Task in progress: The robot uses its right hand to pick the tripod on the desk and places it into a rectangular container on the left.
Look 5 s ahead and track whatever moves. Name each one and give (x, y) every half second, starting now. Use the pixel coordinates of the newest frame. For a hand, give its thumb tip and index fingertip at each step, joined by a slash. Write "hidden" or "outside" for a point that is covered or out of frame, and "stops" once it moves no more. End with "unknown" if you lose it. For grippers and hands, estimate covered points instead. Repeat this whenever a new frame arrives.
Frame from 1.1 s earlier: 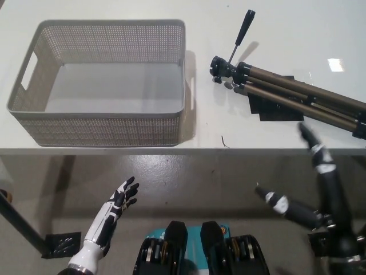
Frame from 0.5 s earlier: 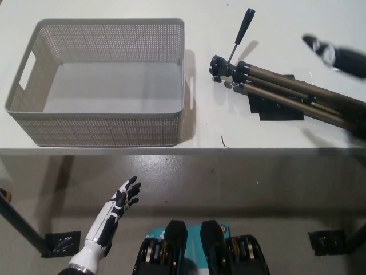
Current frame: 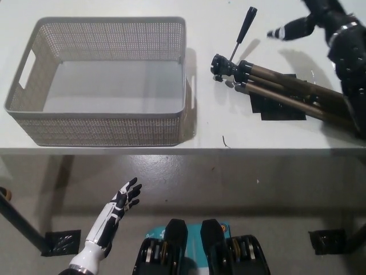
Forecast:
bronze and black folded tripod: (302, 96) (299, 97) (294, 100) (292, 101) (284, 104) (288, 99) (289, 77) (268, 34) (215, 19) (151, 40) (136, 68)
left robot hand: (136, 179)/(141, 185) (137, 176)/(142, 183) (137, 172)/(143, 179) (137, 170)/(142, 176) (138, 171)/(144, 178) (138, 171)/(143, 178) (138, 167)/(143, 174) (138, 169)/(144, 176) (139, 171)/(145, 177) (144, 171)/(149, 178) (150, 169)/(155, 176)
right robot hand: (268, 34)/(280, 0) (273, 83)/(271, 29) (281, 114)/(275, 68) (283, 127)/(276, 84) (274, 124)/(274, 85) (276, 111)/(284, 76) (270, 58)/(285, 37) (252, 9)/(267, 0) (201, 0)/(214, 0) (129, 25)/(130, 5) (118, 52)/(114, 3)

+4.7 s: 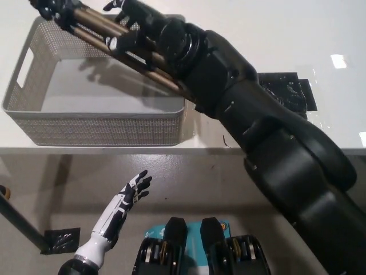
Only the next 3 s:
bronze and black folded tripod: (132, 50) (138, 79) stops
left robot hand: (146, 171)/(152, 178) (153, 168)/(157, 175) (154, 172)/(159, 179) (155, 178)/(159, 185) (154, 184)/(158, 191) (151, 179)/(156, 186) (149, 174)/(154, 180)
right robot hand: (108, 42)/(104, 9) (125, 58)/(121, 0) outside outside (268, 162)/(297, 95) (254, 231)/(286, 173) (244, 230)/(271, 171)

